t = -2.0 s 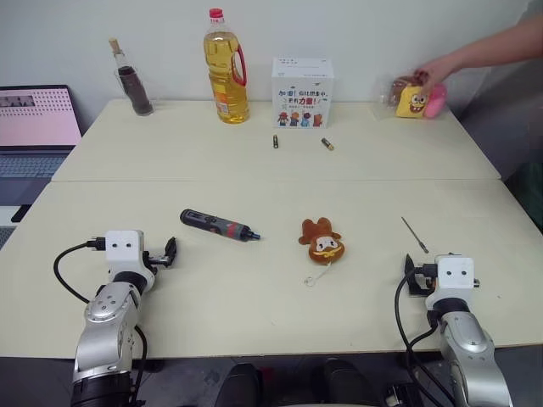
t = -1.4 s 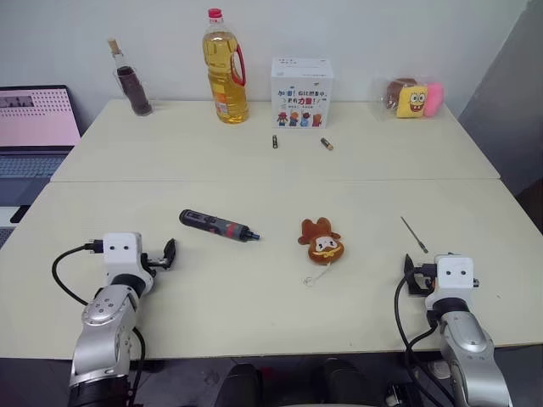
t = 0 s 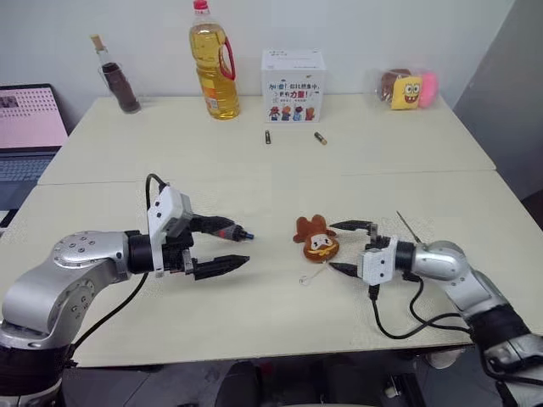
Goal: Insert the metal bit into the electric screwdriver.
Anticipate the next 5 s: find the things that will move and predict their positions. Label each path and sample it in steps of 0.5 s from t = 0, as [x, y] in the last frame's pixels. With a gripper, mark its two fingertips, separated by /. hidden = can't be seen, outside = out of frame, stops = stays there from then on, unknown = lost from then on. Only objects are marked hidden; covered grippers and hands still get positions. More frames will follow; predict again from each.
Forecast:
brown plush keychain toy: [316, 238] [315, 237] [312, 233] [358, 123] hidden hidden [432, 183] [435, 184] stops
left gripper: [235, 222]/[250, 258] [232, 218]/[249, 251] [228, 212]/[246, 243] [231, 197]/[249, 230] [248, 192]/[263, 226] [251, 192]/[266, 226] [243, 187]/[258, 222] [223, 175]/[236, 209] [214, 201]/[211, 236] [229, 215]/[219, 247] [232, 217]/[225, 248]
right gripper: [328, 263]/[329, 226] [322, 258]/[317, 219] [323, 247]/[316, 231] [363, 137]/[365, 127] [420, 168]/[428, 161] [425, 187]/[444, 173] [409, 192]/[439, 170] [388, 188]/[420, 170] [323, 219]/[351, 198] [301, 243]/[327, 221] [297, 265]/[316, 228]

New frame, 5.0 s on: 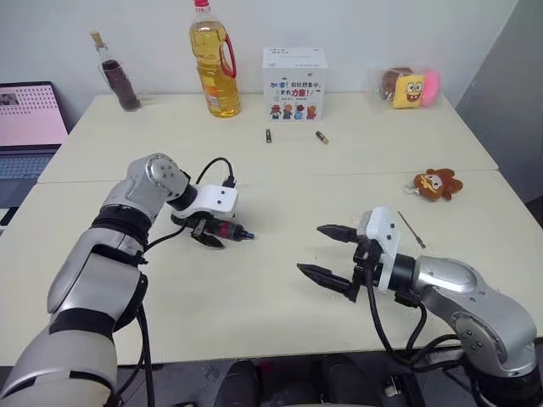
black electric screwdriver: [213, 225] [213, 225] [215, 225] [215, 225] [210, 226] [222, 224] [234, 221] [266, 192] [278, 194] [266, 223] [260, 229]
left gripper: [232, 217]/[225, 248] [234, 216]/[226, 246] [239, 217]/[232, 246] [239, 220]/[231, 248] [230, 222]/[224, 243] [240, 218]/[236, 236] [250, 214]/[249, 228] [275, 173]/[281, 185] [283, 171]/[294, 183] [271, 202]/[281, 215] [264, 209]/[274, 223]
right gripper: [297, 265]/[316, 228] [299, 266]/[317, 229] [300, 265]/[319, 227] [299, 261]/[319, 226] [300, 263]/[320, 228] [299, 263]/[319, 228] [298, 264]/[318, 229] [301, 263]/[320, 228] [303, 259]/[321, 224] stops

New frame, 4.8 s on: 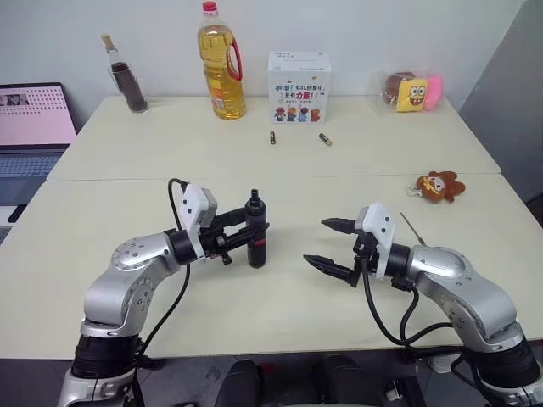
black electric screwdriver: [256, 231] [266, 226] [276, 221] [280, 219] stops
long metal bit: [416, 231] [416, 231] [416, 231] hidden hidden hidden [411, 230] [413, 228] [407, 227] [375, 188] [343, 135]
left gripper: [260, 210]/[270, 225] [270, 206]/[279, 221] [279, 202]/[289, 217] [283, 200]/[292, 215] stops
right gripper: [303, 255]/[321, 221] [310, 256]/[327, 222] [316, 257]/[334, 223] [332, 254]/[349, 220] [355, 244]/[371, 217] [378, 234]/[394, 214] [397, 226]/[412, 213] [401, 223]/[410, 215] [397, 222]/[401, 218] [369, 182]/[371, 179] [339, 128]/[342, 124]

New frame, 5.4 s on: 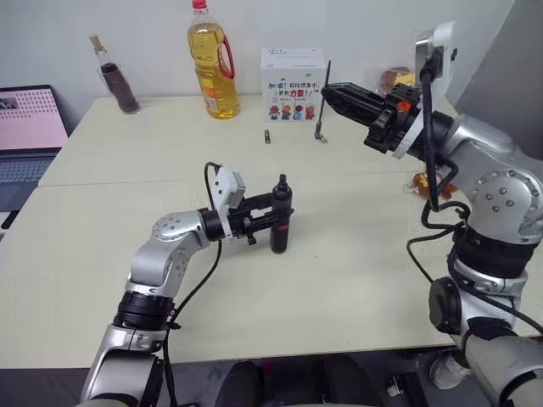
long metal bit: [324, 100] [307, 101] [295, 125] [294, 137] [297, 142] [294, 143] [292, 144] [290, 145] [288, 146] [283, 147] [282, 151]
right gripper: [322, 92]/[324, 87] [305, 93]/[308, 88] [294, 118]/[296, 114] [291, 129]/[295, 125] [295, 133]/[298, 129] [291, 134]/[294, 130] [289, 135]/[292, 132] [287, 136]/[291, 133] [284, 137]/[288, 134] [280, 138]/[283, 134] [279, 143]/[282, 139]

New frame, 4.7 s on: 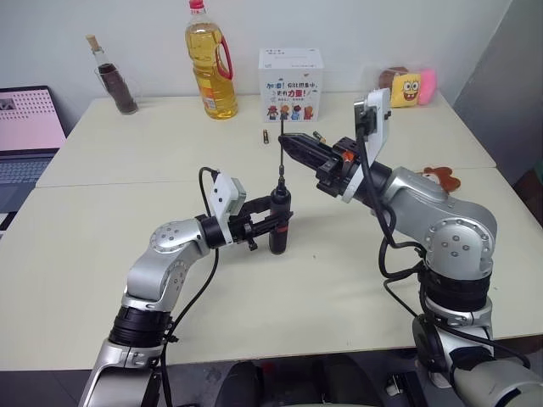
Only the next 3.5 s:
black electric screwdriver: [279, 218] [279, 218] [279, 219] [276, 216] [271, 212] [266, 208] [227, 207] [215, 219]
long metal bit: [282, 148] [283, 153] [284, 158] [281, 155] [275, 150] [270, 146] [264, 172] [271, 207]
left gripper: [284, 199]/[293, 213] [284, 200]/[293, 214] [284, 201]/[294, 215] [280, 198]/[289, 212] [275, 194]/[284, 209] [271, 190]/[278, 205] [241, 191]/[247, 210] [235, 204]/[241, 229]
right gripper: [278, 139]/[282, 135] [280, 146]/[283, 142] [281, 153]/[284, 149] [291, 161]/[300, 149] [304, 167]/[319, 146] [316, 174]/[338, 143] [319, 214]/[340, 179] [316, 231]/[339, 196]

